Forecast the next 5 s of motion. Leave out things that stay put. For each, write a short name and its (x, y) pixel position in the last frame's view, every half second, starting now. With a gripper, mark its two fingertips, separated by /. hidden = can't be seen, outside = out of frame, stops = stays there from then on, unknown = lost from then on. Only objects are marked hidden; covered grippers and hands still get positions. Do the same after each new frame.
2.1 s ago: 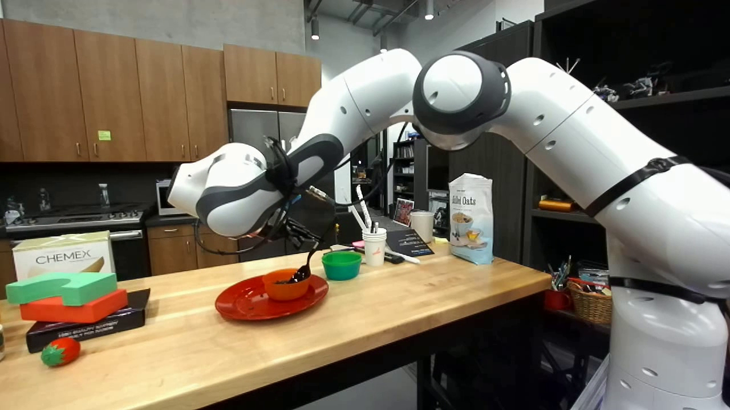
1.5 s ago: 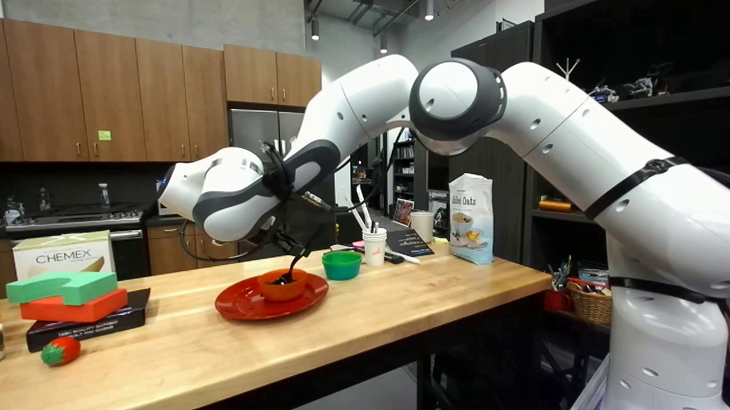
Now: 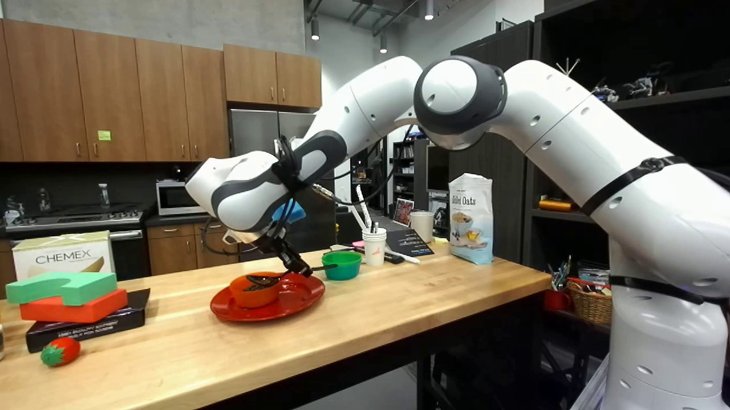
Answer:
black serving spoon: (286, 274) (293, 255) (297, 232) (302, 218) (307, 213) (317, 211) (327, 213) (339, 221) (337, 226) (333, 228) (315, 218)
gripper: (308, 269)/(310, 274) (310, 249)/(312, 253) (318, 227)/(320, 231) (318, 207)/(321, 210) (324, 206)/(327, 209) (334, 204)/(337, 208) (346, 206)/(348, 209) (355, 216)/(357, 220) (362, 223)/(364, 228) (349, 226)/(350, 230) (333, 214)/(335, 218)

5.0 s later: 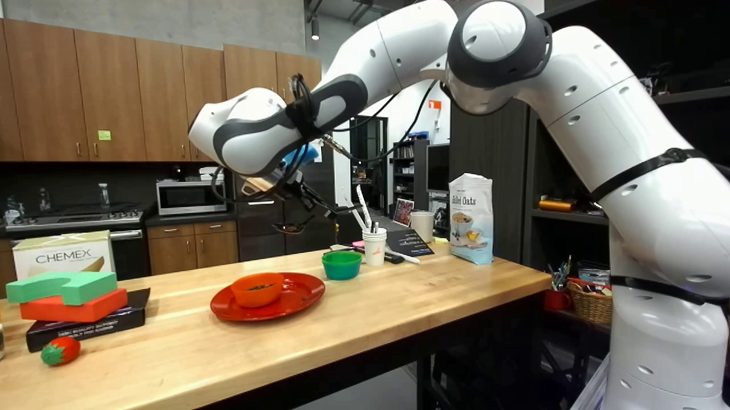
black serving spoon: (315, 218) (328, 220) (336, 227) (341, 230) (343, 229) (344, 229) (345, 229) stops
gripper: (333, 214)/(335, 218) (347, 215)/(350, 219) (358, 222)/(360, 226) (364, 223)/(366, 227) (366, 222)/(368, 226) stops

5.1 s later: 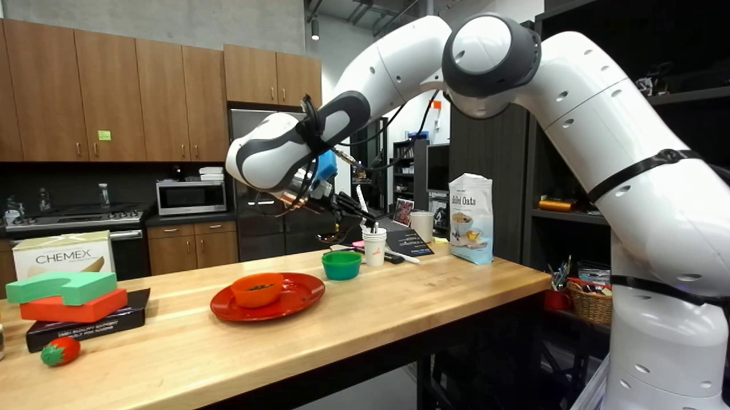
black serving spoon: (351, 227) (367, 221) (375, 219) (375, 221) (372, 225) (367, 229) (364, 234) (362, 234) (363, 230) (362, 224) (362, 221)
gripper: (373, 220)/(374, 225) (387, 215)/(387, 220) (395, 214)/(395, 219) (397, 216)/(397, 220) (392, 219)/(391, 223) (386, 226)/(385, 230) (382, 228)/(381, 233) (376, 231)/(375, 236) (380, 221)/(380, 227) (378, 210)/(379, 217) (380, 203)/(382, 210)

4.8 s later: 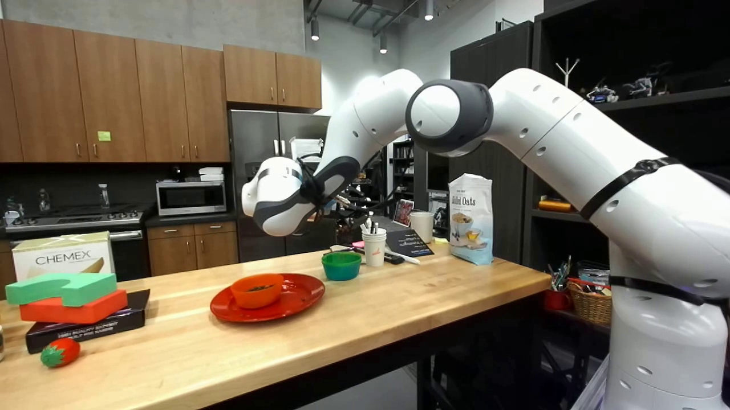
gripper: (379, 205)/(381, 211) (380, 202)/(383, 209) (378, 203)/(381, 210) (374, 195)/(377, 202) (371, 185)/(374, 192) (371, 186)/(375, 193) (371, 186)/(375, 193) (376, 205)/(378, 213) (381, 218)/(382, 226) (383, 215)/(381, 222) (383, 202)/(381, 209)

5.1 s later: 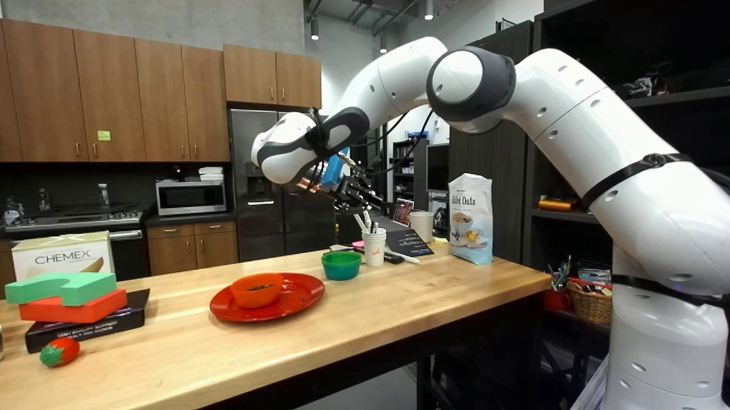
black serving spoon: (364, 207) (355, 215) (341, 223) (324, 235) (308, 247) (307, 255) (308, 259) (297, 258) (290, 261) (290, 266) (294, 260)
gripper: (382, 203)/(380, 210) (373, 215)/(371, 221) (359, 223)/(357, 229) (338, 235)/(336, 241) (324, 248)/(322, 254) (324, 256)/(323, 262) (325, 258)/(325, 264) (314, 255)/(314, 260) (308, 259)/(308, 264) (308, 268)/(308, 273) (320, 251)/(321, 254)

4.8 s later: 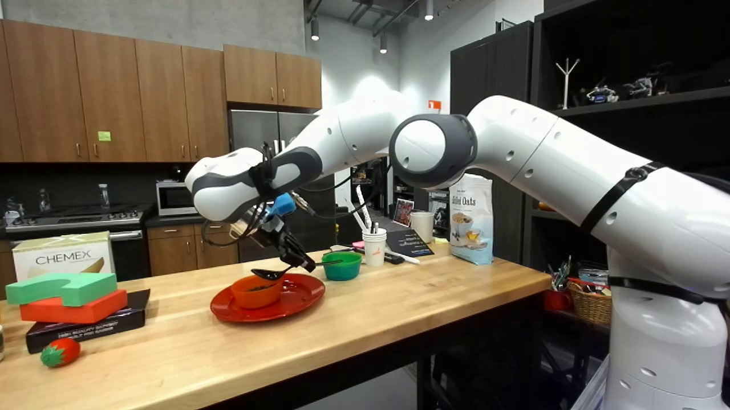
black serving spoon: (292, 268) (296, 250) (297, 247) (295, 249) (293, 249) (291, 252) (286, 262) (282, 270) stops
gripper: (313, 264)/(314, 268) (317, 236)/(319, 239) (314, 237)/(318, 239) (308, 238)/(312, 241) (307, 244)/(310, 246) (305, 250)/(308, 252) (303, 254)/(306, 257) (296, 270)/(299, 272) (296, 269)/(299, 272) (295, 269)/(300, 273) (288, 266)/(299, 275)

